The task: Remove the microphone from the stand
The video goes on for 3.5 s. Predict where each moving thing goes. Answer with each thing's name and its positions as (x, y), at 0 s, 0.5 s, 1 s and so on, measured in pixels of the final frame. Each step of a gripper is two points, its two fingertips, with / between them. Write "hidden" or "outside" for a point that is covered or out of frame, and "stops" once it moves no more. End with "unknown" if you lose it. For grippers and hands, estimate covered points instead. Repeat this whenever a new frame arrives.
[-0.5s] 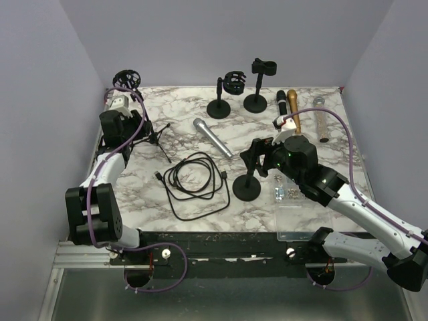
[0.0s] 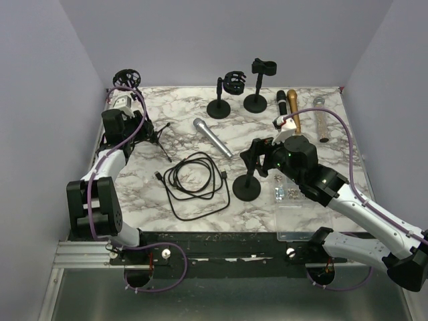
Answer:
black tripod stand with shock mount: (142, 116) (140, 115) (138, 115) (136, 115) (137, 118) (140, 123) (141, 126) (141, 126)
robot's left gripper: (146, 126)/(153, 125) (150, 127)/(153, 126) (150, 125)/(150, 122) (146, 122)/(145, 120) (150, 129)/(144, 118) (152, 137)/(156, 128) (145, 111)/(160, 112) (117, 119)/(143, 130)
robot's right gripper: (242, 153)/(264, 147) (243, 152)/(265, 146) (243, 152)/(265, 146) (241, 153)/(264, 147) (241, 154)/(263, 148) (240, 154)/(262, 148) (250, 143)/(274, 137) (303, 124)/(331, 125)

